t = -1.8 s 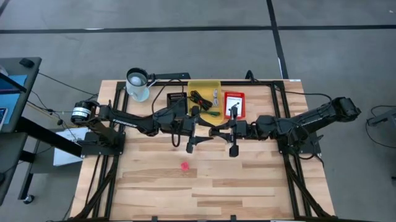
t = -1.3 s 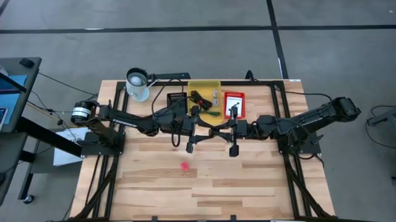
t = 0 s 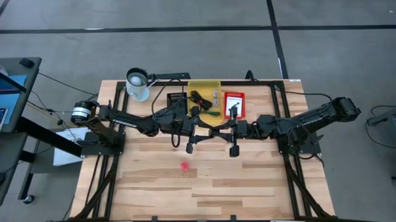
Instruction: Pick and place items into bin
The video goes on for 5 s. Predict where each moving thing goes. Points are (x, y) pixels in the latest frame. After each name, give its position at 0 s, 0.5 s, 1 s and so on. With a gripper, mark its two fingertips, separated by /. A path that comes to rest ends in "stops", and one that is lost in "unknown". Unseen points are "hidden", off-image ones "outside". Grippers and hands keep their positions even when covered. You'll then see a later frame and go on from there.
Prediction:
robot's left gripper: (215, 128)/(214, 135) (215, 128)/(214, 135) (215, 127)/(214, 134) (210, 117)/(211, 123) (196, 108)/(197, 114) (181, 102)/(183, 108) (176, 103)/(177, 108) stops
robot's right gripper: (211, 132)/(211, 129) (211, 134)/(211, 127) (213, 141)/(213, 130) (214, 134)/(216, 124) (214, 134)/(217, 124) (214, 135)/(217, 125) (214, 136)/(217, 127) (214, 136)/(217, 127) (210, 140)/(212, 131) stops

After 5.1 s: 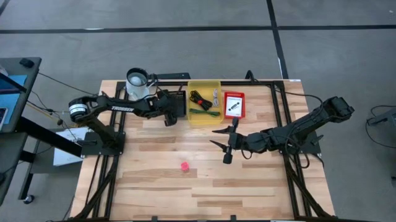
robot's left gripper: (173, 102)/(175, 110) (174, 100)/(176, 108) (176, 97)/(178, 106) (166, 111)/(168, 120) (165, 132)/(165, 141) (166, 134)/(166, 142) (174, 145)/(176, 153) (182, 148)/(186, 156) (178, 152)/(182, 159) (183, 156)/(188, 164) (185, 158)/(190, 165)
robot's right gripper: (210, 140)/(212, 132) (210, 140)/(212, 131) (210, 140)/(212, 131) (211, 141)/(213, 133) (200, 147)/(203, 138) (200, 143)/(203, 134) (200, 145)/(203, 135) (201, 146)/(204, 136) (201, 142)/(204, 132) stops

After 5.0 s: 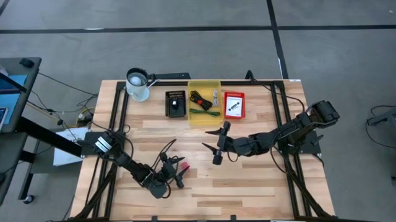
pink charger cube: (184, 166) (184, 166) (184, 166) (184, 166) (184, 165) (182, 156) (179, 147) (176, 134) (172, 111) (174, 102) hidden
robot's left gripper: (185, 158)/(190, 165) (186, 159)/(191, 167) (185, 161)/(190, 168) (186, 160)/(190, 168) (187, 161)/(190, 167) (187, 161)/(190, 166) (187, 152)/(191, 157) (176, 129)/(180, 133) (171, 106)/(175, 110) (174, 100)/(178, 103) (174, 102)/(179, 105)

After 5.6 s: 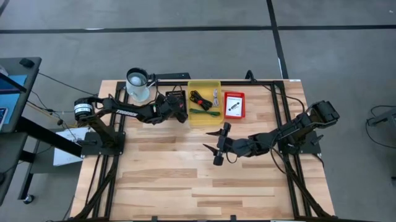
robot's left gripper: (177, 101)/(183, 105) (177, 100)/(184, 105) (160, 101)/(168, 107) (160, 115)/(164, 123) (157, 118)/(160, 127) (159, 121)/(162, 129) (160, 123)/(162, 131) (160, 127)/(162, 135) (158, 128)/(160, 137) (156, 125)/(158, 133) (152, 119)/(154, 126)
robot's right gripper: (203, 144)/(206, 133) (204, 145)/(206, 135) (208, 140)/(211, 131) (236, 151)/(232, 139) (255, 143)/(251, 132) (253, 142)/(250, 132) (249, 141)/(247, 131) stops

